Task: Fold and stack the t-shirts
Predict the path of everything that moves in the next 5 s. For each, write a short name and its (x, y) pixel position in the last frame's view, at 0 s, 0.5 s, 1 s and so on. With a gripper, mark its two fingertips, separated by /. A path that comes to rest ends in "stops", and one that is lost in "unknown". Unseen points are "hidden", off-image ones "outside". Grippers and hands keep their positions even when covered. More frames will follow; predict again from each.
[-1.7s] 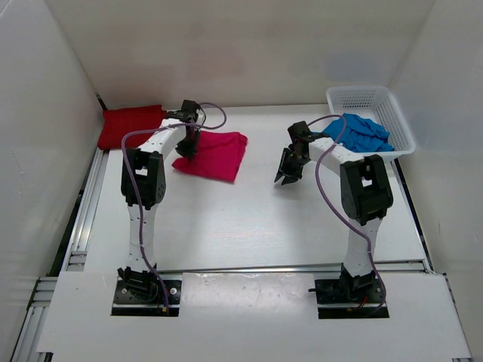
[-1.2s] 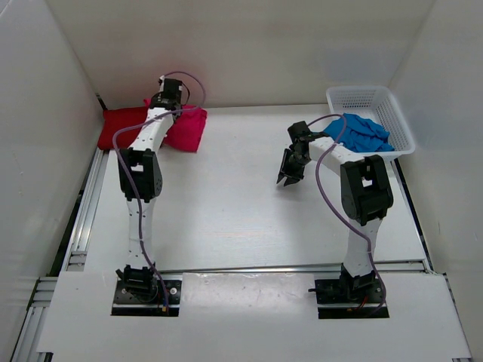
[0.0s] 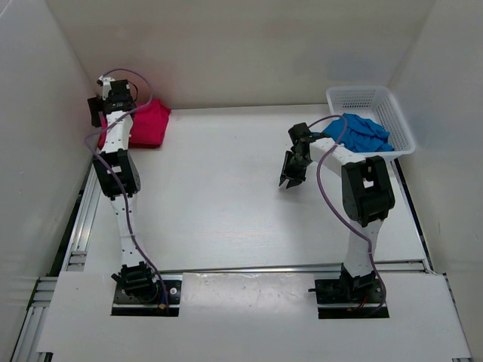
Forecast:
blue t-shirt: (347, 137) (347, 137) (347, 137) (347, 137) (346, 137) (346, 137) (345, 136) (345, 130) (328, 99) (275, 113) (230, 179)
robot's left gripper: (93, 123)/(112, 118) (104, 118)/(128, 114) (97, 97)/(130, 93) (114, 117)/(142, 114) (115, 124)/(143, 122) (113, 132)/(142, 129) (116, 133)/(144, 131) (113, 141)/(141, 139) (105, 157)/(136, 153) (112, 161)/(142, 160) (152, 178)/(177, 183)
robot's right gripper: (280, 185)/(287, 187) (282, 174)/(297, 179) (346, 92)/(364, 108) (351, 118)/(358, 132) (348, 127)/(348, 127) (366, 115)/(374, 135) (362, 136)/(362, 136) (353, 120)/(353, 120) (367, 15)/(367, 15) (274, 38)/(274, 38) (250, 141)/(271, 149)

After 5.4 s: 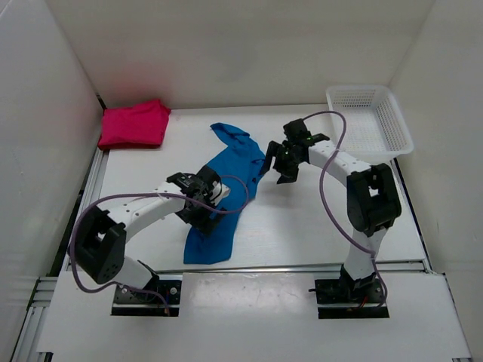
blue t-shirt: (226, 192) (227, 191) (231, 191) (238, 200) (234, 180) (228, 154) (241, 183) (245, 192) (245, 192) (239, 193) (230, 195)
robot's left gripper: (189, 223)/(208, 236) (203, 241)/(206, 243) (185, 219)/(185, 219) (160, 192)/(160, 192) (159, 155)/(159, 155) (136, 129)/(136, 129) (153, 136)/(173, 138) (222, 185)/(239, 199) (229, 202)/(242, 215) (233, 211)/(233, 211) (193, 197)/(203, 203)
robot's right gripper: (260, 174)/(277, 182) (251, 185)/(258, 189) (291, 186)/(291, 186) (327, 164)/(327, 164) (311, 159)/(311, 159) (336, 136)/(336, 136) (307, 127)/(320, 136) (296, 188)/(314, 196) (279, 212)/(296, 220) (284, 221)/(284, 221) (303, 218)/(303, 218)

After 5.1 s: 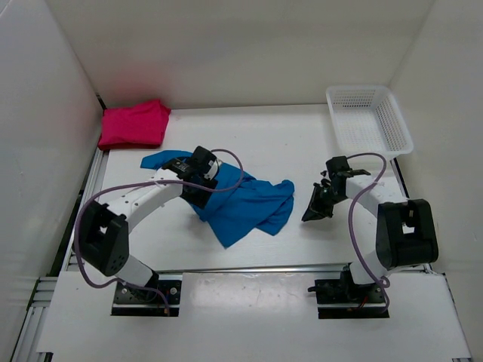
blue t-shirt: (228, 195) (228, 195) (226, 189) (228, 174) (248, 126) (247, 188) (247, 188) (245, 178) (242, 173) (242, 172) (245, 169)
robot's left gripper: (187, 198)/(201, 206) (222, 226)/(234, 243) (222, 238)/(226, 244) (206, 171)/(206, 171) (158, 109)/(158, 109) (156, 228)/(156, 228) (215, 208)/(224, 218) (201, 158)/(224, 171) (175, 163)/(196, 168) (179, 141)/(197, 144) (196, 146)/(196, 146)
robot's right gripper: (303, 219)/(303, 219) (296, 212)/(301, 215) (287, 210)/(293, 214) (306, 152)/(306, 152) (330, 151)/(330, 151) (304, 232)/(320, 244) (295, 194)/(307, 200) (263, 126)/(281, 137) (254, 205)/(277, 201) (246, 230)/(264, 221) (262, 219)/(262, 219)

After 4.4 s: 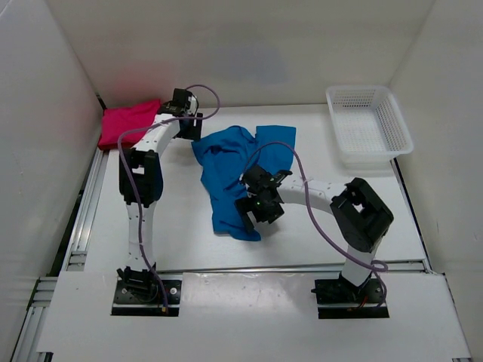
blue t-shirt: (241, 173) (244, 170) (252, 159) (243, 180) (234, 195) (236, 160) (224, 189) (232, 193) (232, 194) (230, 198) (214, 209)
robot's left gripper: (176, 138)/(195, 141) (196, 144)/(196, 144) (163, 151)/(163, 151) (149, 215)/(149, 215) (132, 168)/(132, 168) (112, 110)/(112, 110) (146, 133)/(163, 134) (156, 176)/(180, 180) (170, 217)/(188, 220) (176, 233)/(176, 233) (147, 222)/(147, 222)
robot's right gripper: (247, 232)/(268, 222) (256, 224)/(256, 224) (310, 167)/(310, 167) (309, 229)/(309, 229) (317, 228)/(317, 228) (358, 167)/(358, 167) (327, 172)/(327, 172) (310, 182)/(310, 182) (311, 189)/(311, 189) (314, 189)/(314, 189) (293, 281)/(311, 273)

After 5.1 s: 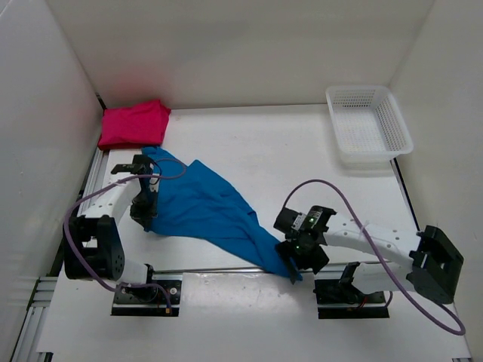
blue t-shirt: (211, 212) (210, 213) (211, 214) (221, 176) (241, 119) (250, 169) (248, 180) (247, 180) (247, 180) (247, 180) (245, 188)
robot's left gripper: (147, 227)/(147, 227) (148, 234)/(148, 234) (149, 235)/(149, 235) (159, 159)/(159, 159) (146, 81)/(146, 81) (167, 203)/(167, 203) (163, 210)/(163, 210) (161, 212)/(161, 212) (160, 215)/(160, 215) (161, 215)/(161, 215) (156, 219)/(156, 219)
robot's right gripper: (292, 281)/(312, 273) (293, 262)/(305, 265) (291, 256)/(299, 259) (293, 177)/(293, 177) (334, 102)/(334, 102) (311, 209)/(311, 209) (300, 224)/(320, 234) (310, 242)/(328, 250) (307, 239)/(320, 245) (313, 242)/(319, 245) (313, 253)/(313, 253)

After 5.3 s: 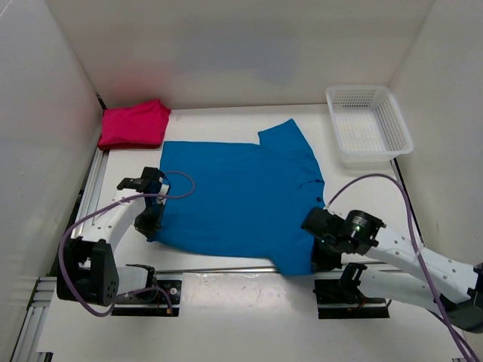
blue t-shirt: (243, 198) (243, 190) (244, 183) (244, 181) (244, 181) (244, 181) (244, 181) (242, 183) (236, 193) (231, 204) (231, 204)
robot's left gripper: (150, 237)/(150, 237) (153, 217)/(153, 217) (155, 200)/(155, 200) (154, 198)/(156, 198) (135, 179)/(149, 179) (138, 209)/(155, 209) (145, 211)/(162, 210) (157, 210)/(157, 210) (142, 221)/(142, 221) (126, 195)/(143, 198) (267, 202)/(275, 213)
robot's right gripper: (313, 269)/(313, 269) (311, 208)/(311, 208) (311, 182)/(311, 182) (310, 177)/(310, 177) (308, 175)/(308, 175) (296, 171)/(317, 173) (312, 222)/(333, 231) (319, 223)/(319, 223) (324, 231)/(324, 231) (318, 239)/(327, 247) (318, 243)/(325, 249)

